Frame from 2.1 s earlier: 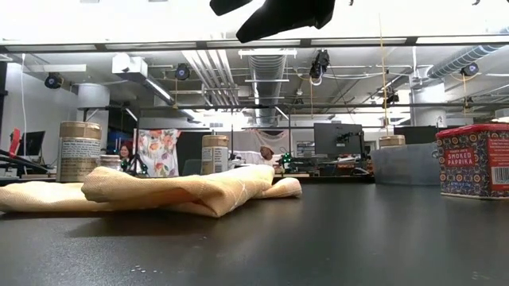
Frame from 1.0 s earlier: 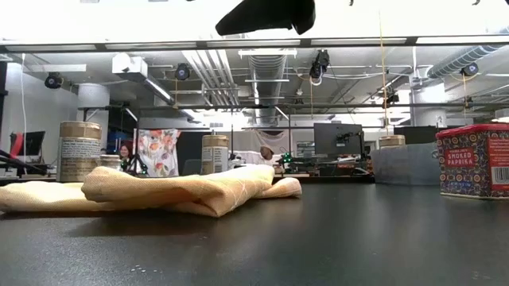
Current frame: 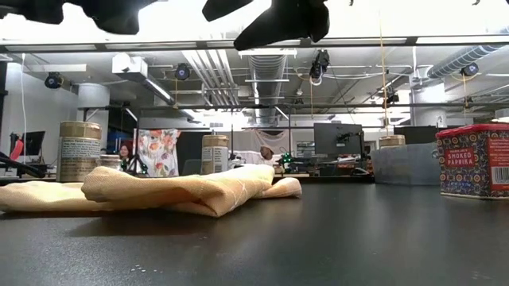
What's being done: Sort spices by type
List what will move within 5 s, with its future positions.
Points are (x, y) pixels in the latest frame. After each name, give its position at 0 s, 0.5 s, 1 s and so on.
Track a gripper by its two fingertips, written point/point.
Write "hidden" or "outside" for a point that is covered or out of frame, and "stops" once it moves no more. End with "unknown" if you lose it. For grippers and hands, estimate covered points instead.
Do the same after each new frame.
left gripper: (127, 29)/(52, 19) (122, 33)/(46, 28) (119, 36)/(41, 33) (119, 37)/(42, 35) (119, 41)/(41, 35) (119, 48)/(38, 35) (119, 52)/(37, 35) (130, 30)/(103, 48) (129, 71)/(91, 64) (165, 68)/(147, 72) (173, 8)/(157, 6)
right gripper: (205, 17)/(236, 46) (207, 19)/(238, 47) (207, 20)/(239, 48) (207, 19)/(240, 48) (208, 19)/(240, 48) (209, 23)/(239, 48) (209, 24)/(239, 48) (231, 11)/(258, 35) (290, 43)/(313, 64) (433, 59)/(461, 61) (488, 67)/(507, 66)

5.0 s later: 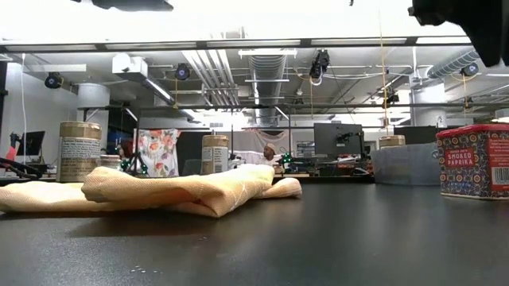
red smoked paprika tin: (479, 161) (479, 161) (479, 161) (476, 161) (471, 161) (464, 162) stops
left gripper: (173, 8)/(157, 6) (173, 8)/(157, 6) (173, 9)/(157, 7) (177, 16)/(167, 16) (180, 21)/(170, 22) (179, 17)/(169, 19) stops
right gripper: (488, 67)/(507, 66) (507, 105)/(507, 103) (497, 137)/(507, 135) (487, 148)/(507, 146) (485, 160)/(507, 159) (480, 165)/(504, 164) (492, 125)/(507, 119) (506, 20)/(507, 16) outside outside outside

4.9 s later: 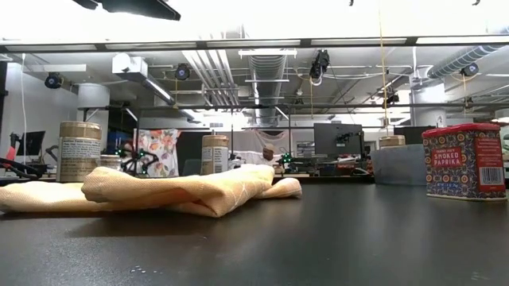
red smoked paprika tin: (464, 162) (464, 162) (464, 162) (464, 162) (464, 162) (464, 162) (464, 162) (464, 162) (464, 162) (460, 162) (448, 160)
left gripper: (181, 17)/(171, 17) (181, 17)/(171, 17) (181, 17)/(171, 17) (189, 15)/(182, 16) (201, 21)/(196, 24) (196, 30)/(192, 35) (194, 19)/(177, 29) (192, 8)/(162, 22) (190, 1)/(153, 18) outside outside
right gripper: outside outside outside (377, 0)/(394, 21) (362, 56)/(384, 64) (401, 67)/(430, 74) (416, 87)/(448, 92) (432, 108)/(465, 109) (444, 127)/(477, 126) (447, 146)/(475, 142) (445, 164)/(464, 159)

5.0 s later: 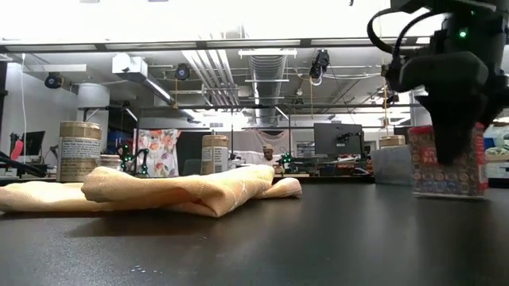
red smoked paprika tin: (448, 160) (350, 52) (282, 35) (255, 8) (250, 6) (251, 7) (249, 7) (231, 3) hidden hidden hidden
left gripper: outside outside (210, 0)/(195, 0) (227, 44)/(219, 25) (231, 46)/(230, 22) (233, 41)/(235, 18) (234, 39)/(237, 22) (219, 11)/(228, 5) outside outside outside
right gripper: (445, 164)/(464, 159) (348, 48)/(367, 51) (280, 40)/(301, 49) (262, 7)/(281, 12) (258, 0)/(277, 7) (259, 0)/(280, 7) outside outside outside outside outside

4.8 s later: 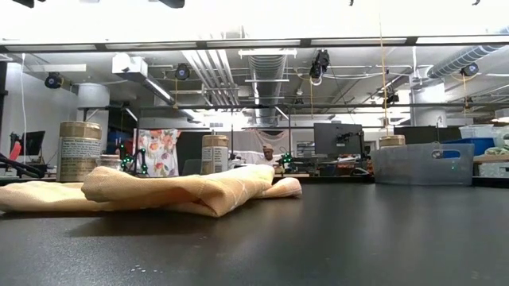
red smoked paprika tin: hidden hidden (280, 2) (278, 1) (263, 2) hidden hidden hidden hidden hidden hidden

